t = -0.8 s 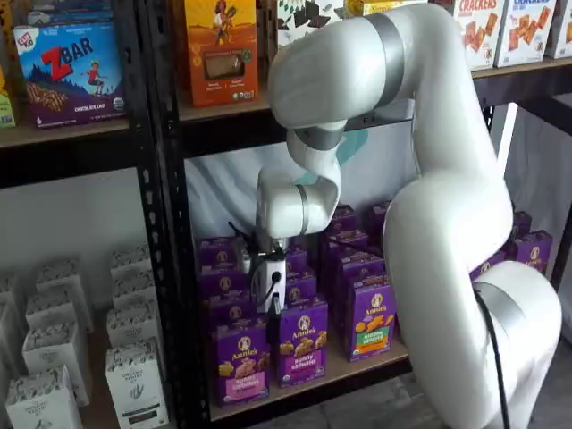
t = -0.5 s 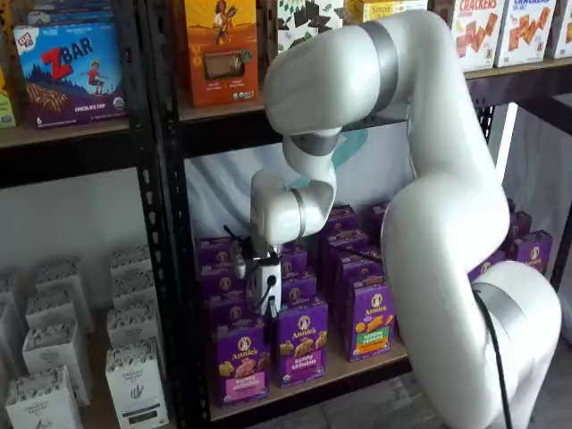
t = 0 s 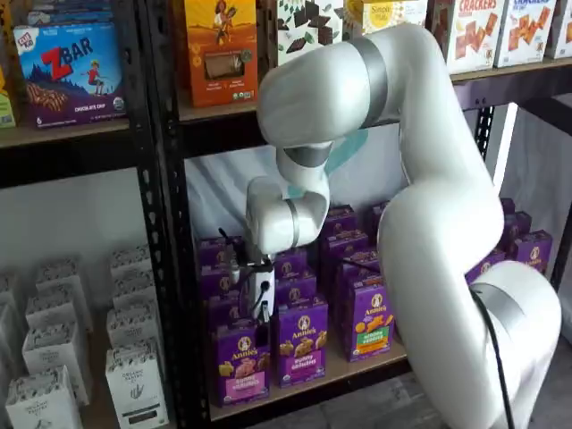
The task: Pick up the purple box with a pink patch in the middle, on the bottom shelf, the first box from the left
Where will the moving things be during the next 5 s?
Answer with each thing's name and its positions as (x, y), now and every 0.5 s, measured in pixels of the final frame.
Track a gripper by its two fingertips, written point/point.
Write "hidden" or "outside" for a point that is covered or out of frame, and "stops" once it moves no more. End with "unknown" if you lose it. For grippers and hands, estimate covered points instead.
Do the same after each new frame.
white gripper with black fingers: (261, 346)/(255, 321) (256, 348)/(250, 323) (254, 353)/(248, 328) (252, 358)/(246, 332) (251, 360)/(246, 336) (251, 360)/(245, 336) (250, 360)/(245, 337) (250, 360)/(245, 342) (250, 359)/(246, 346) (252, 358)/(248, 346) (257, 359)/(253, 347)

